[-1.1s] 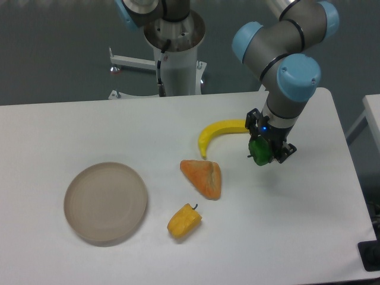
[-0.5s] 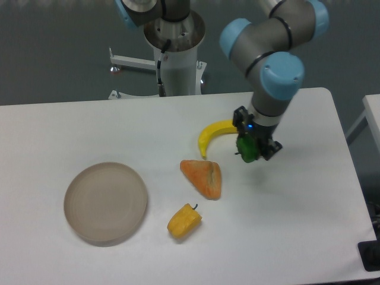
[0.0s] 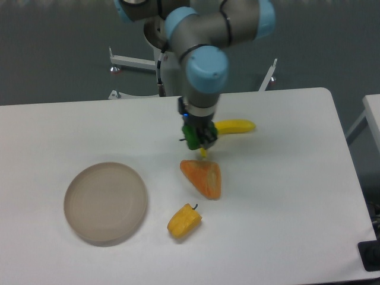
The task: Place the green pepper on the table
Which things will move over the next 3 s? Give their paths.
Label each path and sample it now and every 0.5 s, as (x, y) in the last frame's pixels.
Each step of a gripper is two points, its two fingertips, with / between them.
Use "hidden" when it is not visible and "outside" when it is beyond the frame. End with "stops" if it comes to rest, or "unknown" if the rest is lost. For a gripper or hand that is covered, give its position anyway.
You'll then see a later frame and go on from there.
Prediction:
green pepper: (195, 136) (172, 136) (154, 135) stops
gripper: (200, 141)/(193, 132) (158, 137)/(152, 125) (151, 148)/(140, 124) (176, 152)/(161, 127) (240, 148)/(222, 124) (260, 152)/(242, 127) (261, 161)/(242, 135)

